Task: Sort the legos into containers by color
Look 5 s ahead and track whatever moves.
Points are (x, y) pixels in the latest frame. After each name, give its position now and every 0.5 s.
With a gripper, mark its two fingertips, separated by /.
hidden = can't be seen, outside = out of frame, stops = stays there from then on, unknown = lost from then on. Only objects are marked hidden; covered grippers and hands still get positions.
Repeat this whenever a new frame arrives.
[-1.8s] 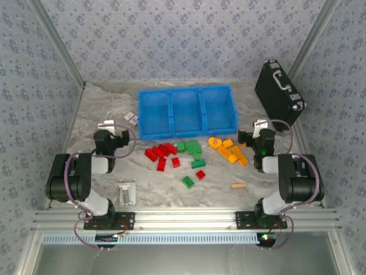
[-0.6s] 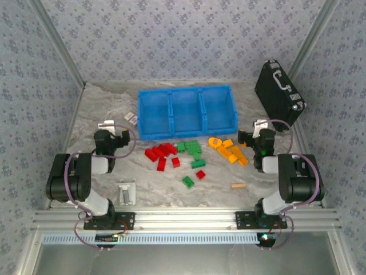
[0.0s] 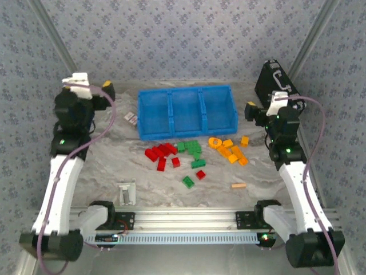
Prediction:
small orange brick: (245, 141) (245, 141) (245, 141) (245, 141) (241, 138) (230, 128) (218, 117) (216, 118) stops
robot's left gripper: (80, 85)/(107, 83) (91, 139)/(117, 145) (108, 149)/(130, 157) (116, 147)/(135, 157) (117, 146)/(136, 156) (117, 146)/(136, 156) (118, 146)/(136, 156) stops
robot's right gripper: (251, 104)/(273, 105) (243, 136)/(260, 140) (239, 142)/(253, 145) (242, 139)/(249, 140) (241, 137)/(246, 138) (226, 112)/(231, 112) (212, 111)/(225, 110) (231, 127)/(251, 127) (233, 149)/(251, 152) (231, 148)/(247, 150) (231, 148)/(244, 149)

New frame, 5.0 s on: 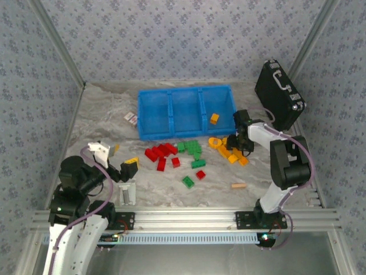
long orange brick: (237, 153) (232, 142) (227, 130) (222, 119) (227, 121) stops
robot's left gripper: (120, 147)/(138, 157) (120, 146)/(138, 157) (120, 146)/(138, 157) (120, 146)/(138, 157) (123, 148)/(140, 160) (129, 122)/(146, 137) (157, 124)/(171, 147) (166, 126)/(181, 147) stops
robot's right gripper: (231, 148)/(244, 149) (235, 150)/(241, 151) (229, 129)/(235, 130) (214, 112)/(226, 112) (221, 119)/(238, 118) (222, 165)/(240, 161) (224, 161)/(241, 160) (221, 157)/(235, 157) (221, 160)/(234, 159) (225, 163)/(232, 162) (227, 160)/(233, 160)

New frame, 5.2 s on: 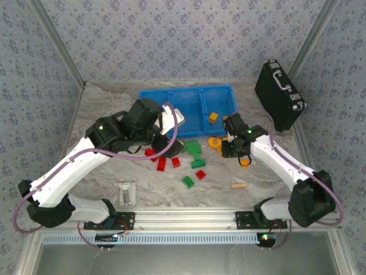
long orange brick: (223, 151) (223, 151) (223, 151) (223, 151) (223, 151) (223, 151) (222, 153) (222, 142) (221, 124) (215, 124) (215, 124)
robot's left gripper: (165, 123)/(181, 144) (163, 119)/(181, 137) (160, 112)/(181, 129) (156, 116)/(177, 132) (159, 120)/(178, 138) (160, 123)/(178, 141) (160, 122)/(179, 140) (160, 122)/(179, 139) (157, 122)/(177, 139) (154, 124)/(174, 140) (160, 127)/(178, 144)
robot's right gripper: (226, 153)/(232, 153) (226, 127)/(232, 127) (214, 117)/(227, 118) (214, 123)/(229, 121) (216, 154)/(233, 152) (214, 152)/(229, 151) (217, 151)/(223, 150) (217, 133)/(223, 132) (217, 119)/(225, 119) (226, 129)/(242, 130) (240, 163)/(256, 167)

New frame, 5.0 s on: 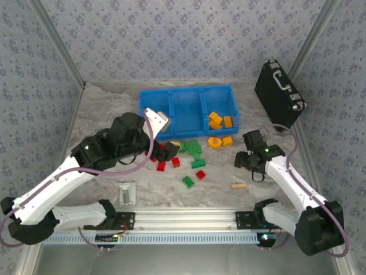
small orange brick: (245, 163) (245, 163) (245, 163) (244, 163) hidden hidden (220, 119) hidden hidden (226, 118) hidden
robot's left gripper: (159, 127)/(178, 144) (157, 129)/(175, 146) (156, 130)/(174, 147) (156, 130)/(174, 147) (157, 129)/(175, 145) (154, 128)/(173, 144) (155, 128)/(174, 144) (155, 128)/(174, 144) (152, 129)/(171, 146) (149, 129)/(168, 146) (149, 129)/(168, 146)
robot's right gripper: (240, 163)/(256, 167) (240, 165)/(255, 170) (240, 161)/(251, 165) (241, 160)/(247, 162) (234, 132)/(239, 133) (220, 110)/(228, 111) (216, 115)/(231, 116) (215, 135)/(230, 135) (204, 142)/(221, 142) stops

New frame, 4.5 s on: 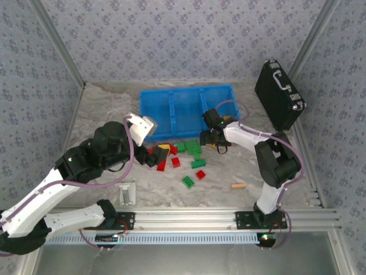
rounded orange piece: (215, 143) (214, 143) (214, 143) (213, 143) (213, 143) (212, 143) (212, 143) hidden hidden hidden (223, 117)
robot's left gripper: (149, 129)/(168, 146) (149, 129)/(168, 146) (148, 130)/(167, 147) (148, 130)/(167, 146) (148, 130)/(167, 147) (147, 130)/(166, 147) (147, 130)/(166, 147) (148, 129)/(168, 145) (153, 127)/(172, 143) (153, 128)/(172, 144) (157, 127)/(176, 144)
robot's right gripper: (205, 141)/(223, 142) (206, 141)/(222, 141) (203, 137)/(218, 137) (204, 139)/(218, 138) (208, 146)/(222, 145) (208, 144)/(221, 143) (210, 144)/(222, 143) (221, 131)/(233, 131) (220, 117)/(232, 118) (217, 116)/(235, 117) (226, 140)/(243, 140)

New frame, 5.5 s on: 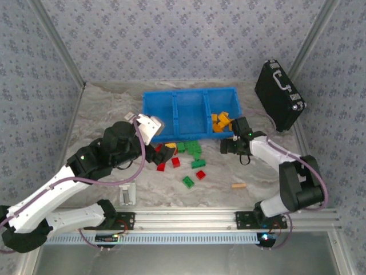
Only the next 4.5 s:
robot's left gripper: (155, 127)/(174, 144) (156, 128)/(175, 145) (157, 128)/(176, 145) (156, 128)/(174, 145) (149, 129)/(168, 146) (151, 134)/(169, 150) (154, 134)/(172, 151) (155, 135)/(173, 151) (154, 135)/(172, 151) (151, 136)/(170, 152)
robot's right gripper: (225, 149)/(242, 150) (223, 142)/(237, 143) (225, 142)/(234, 142) (225, 141)/(233, 141) (227, 117)/(235, 117) (217, 112)/(235, 112) (209, 133)/(227, 129) (202, 171)/(218, 167) (195, 174)/(210, 169) (193, 172)/(204, 168)

